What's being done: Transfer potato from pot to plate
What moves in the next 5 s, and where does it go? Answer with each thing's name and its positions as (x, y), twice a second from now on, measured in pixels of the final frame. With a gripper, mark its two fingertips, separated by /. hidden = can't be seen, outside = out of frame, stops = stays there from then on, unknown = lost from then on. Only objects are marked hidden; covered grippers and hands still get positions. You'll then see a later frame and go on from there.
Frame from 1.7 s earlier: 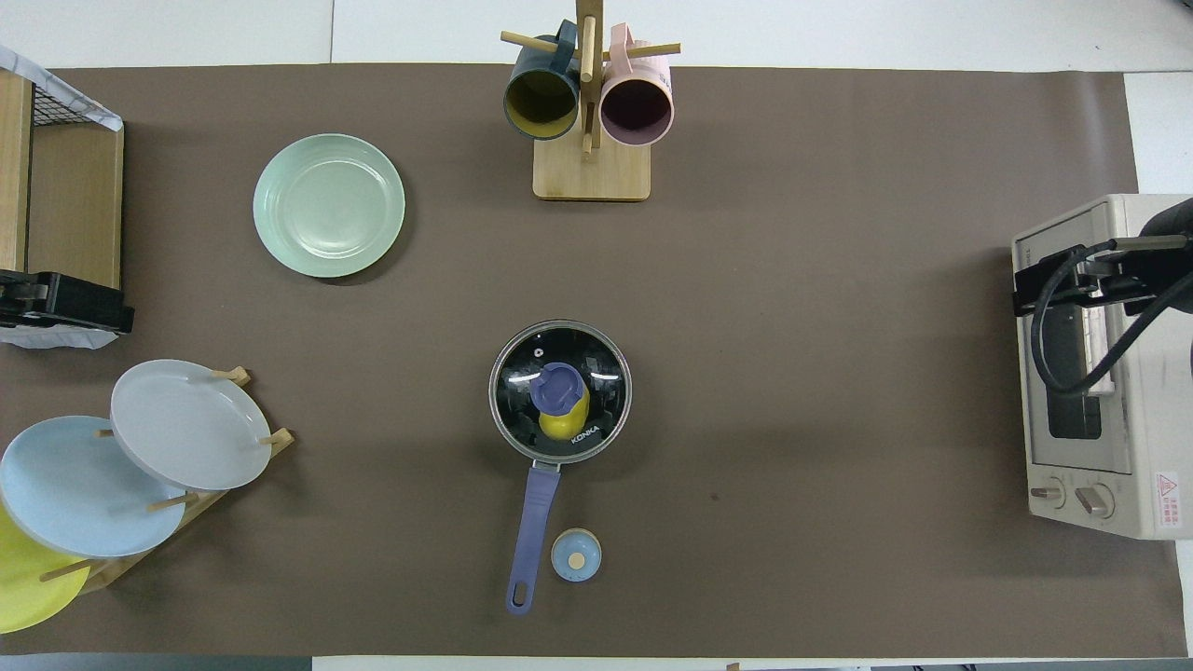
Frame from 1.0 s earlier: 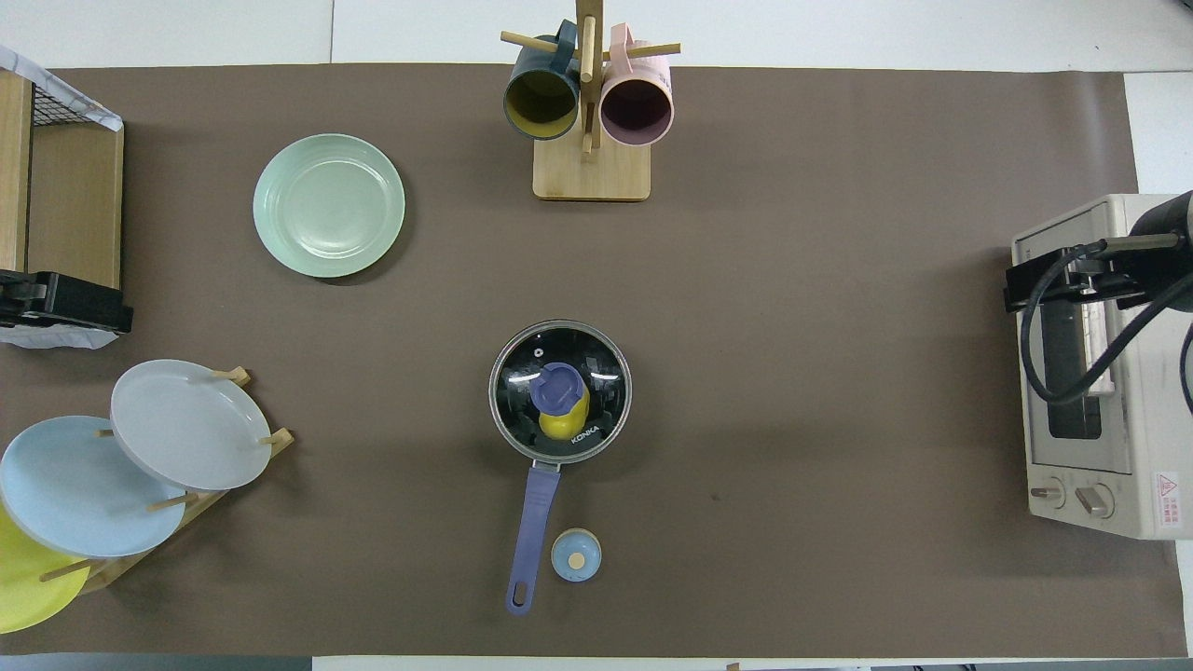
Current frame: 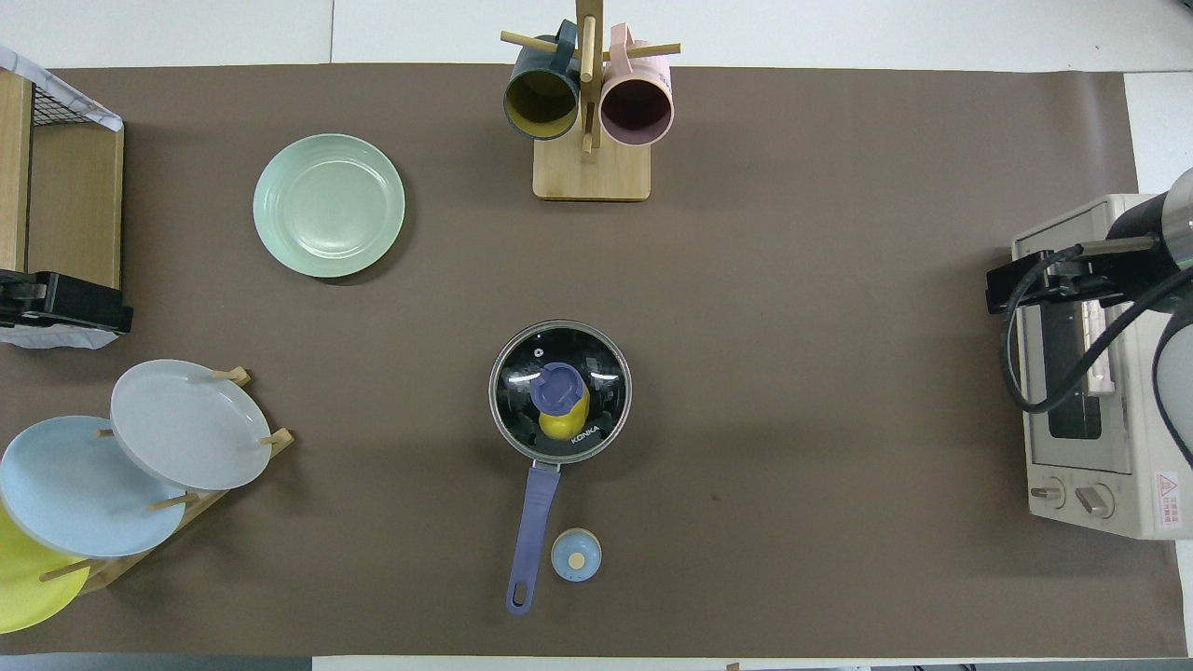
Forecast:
glass lid with blue knob: (559, 390) (559, 390) (559, 390) (559, 390) (559, 390) (559, 390) (559, 390) (559, 390) (561, 387) (599, 355) (715, 307)
robot's left gripper: (118, 317)/(8, 314) (118, 317)/(8, 313) (118, 315)/(8, 311) (118, 315)/(8, 311) (118, 315)/(8, 311) (118, 314)/(8, 310) (119, 314)/(9, 309) (119, 312)/(9, 308) (123, 310)/(15, 306) (129, 303)/(21, 309) (197, 286)/(91, 303)
robot's right gripper: (1094, 295)/(989, 302) (991, 306)/(891, 314) (685, 327)/(592, 335) (602, 342)/(517, 350) (598, 375)/(522, 388) (597, 385)/(523, 399) (600, 389)/(526, 404) (590, 388)/(529, 400) (584, 390)/(533, 398) (598, 363)/(545, 371) (759, 288)/(703, 303)

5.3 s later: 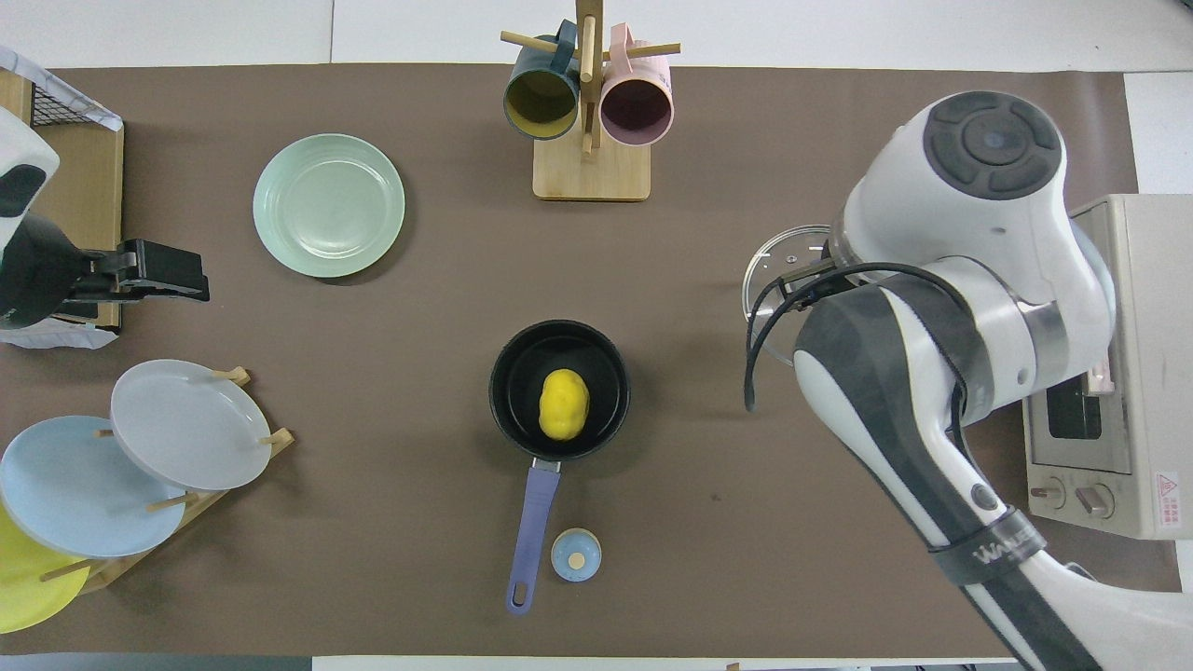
glass lid with blue knob: (816, 298) (893, 314) (894, 344) stops
robot's left gripper: (197, 287)/(92, 304) (285, 300)/(184, 306) (516, 358)/(429, 360) (587, 391)/(511, 388) (581, 401)/(508, 396) (587, 406)/(517, 401) (599, 417)/(531, 410) (603, 425)/(535, 417) (600, 423)/(533, 416) (595, 423)/(534, 416) (585, 422)/(545, 418)
robot's right gripper: (856, 285)/(802, 301) (934, 310)/(889, 328) (927, 336)/(883, 352) (945, 327)/(880, 351) (995, 292)/(916, 313) (1050, 294)/(955, 305) (1072, 309)/(970, 318) (1087, 306)/(985, 312) stops

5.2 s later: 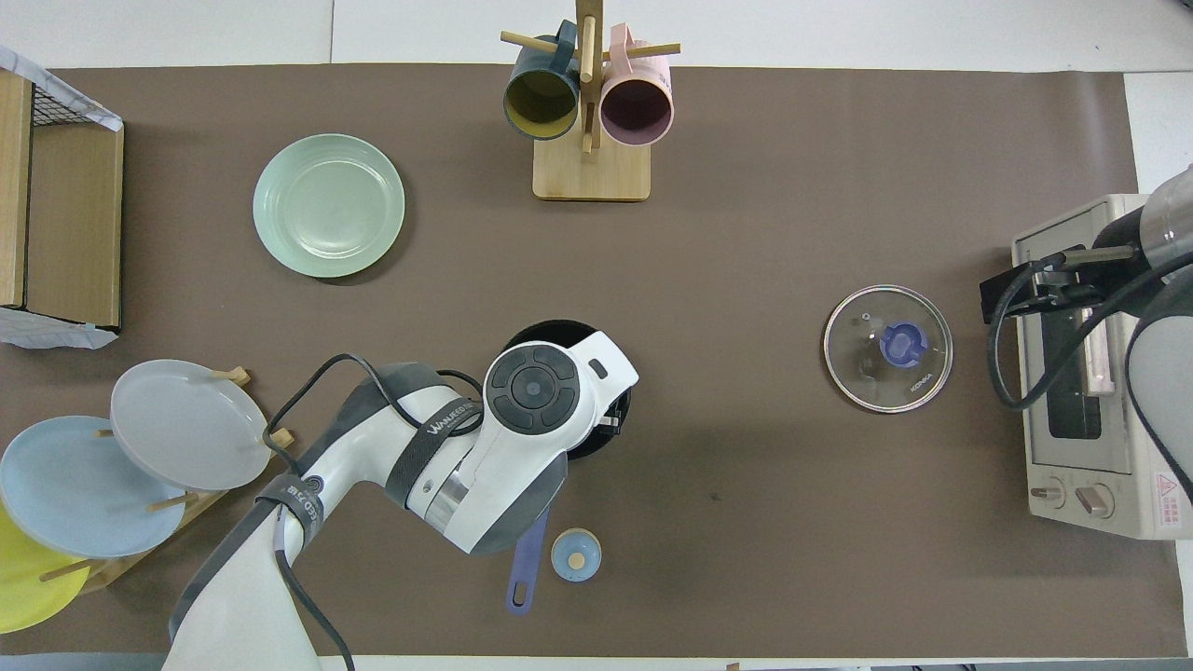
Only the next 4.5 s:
yellow potato: hidden hidden (523, 347) (406, 242) (295, 179) (313, 194) (325, 201) stops
robot's left gripper: (585, 422)/(545, 418) (580, 410)/(540, 406) (561, 375)/(518, 374) (419, 249)/(371, 253) (304, 186)/(260, 185) (333, 219)/(296, 216) (336, 216)/(276, 208) (255, 192)/(175, 190) (149, 246)/(50, 245) (135, 327)/(32, 326)

